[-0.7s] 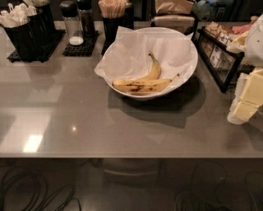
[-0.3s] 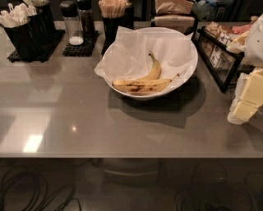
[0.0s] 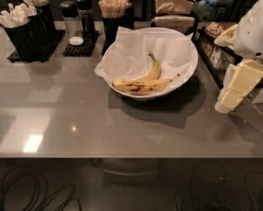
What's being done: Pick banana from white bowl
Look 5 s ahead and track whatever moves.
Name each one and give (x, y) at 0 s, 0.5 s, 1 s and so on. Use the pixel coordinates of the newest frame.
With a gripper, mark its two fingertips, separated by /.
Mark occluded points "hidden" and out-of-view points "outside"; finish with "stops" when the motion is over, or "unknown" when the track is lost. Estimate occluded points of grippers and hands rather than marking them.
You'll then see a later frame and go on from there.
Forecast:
robot gripper: (221, 108)/(216, 42) (202, 90)/(197, 30) (190, 87)/(188, 33) (177, 89)/(177, 41) (165, 86)/(163, 41) (159, 86)/(158, 42) (156, 88)/(157, 50) (154, 85)/(154, 57) (152, 87)/(153, 61) (150, 91)/(152, 66) (149, 91)/(150, 69)

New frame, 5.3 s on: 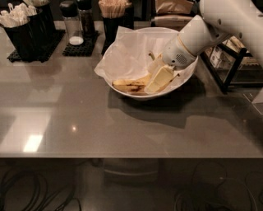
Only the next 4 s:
brown-spotted banana: (143, 86) (143, 86) (143, 86) (143, 86) (143, 86) (142, 86) (143, 80) (144, 71) (149, 61)
robot gripper: (148, 91)/(149, 70) (148, 91)/(149, 72) (148, 91)/(149, 73) (148, 91)/(149, 75) (148, 91)/(149, 77) (148, 91)/(149, 79) (151, 84)/(152, 72) (157, 74)/(157, 62) (166, 64)/(165, 52)

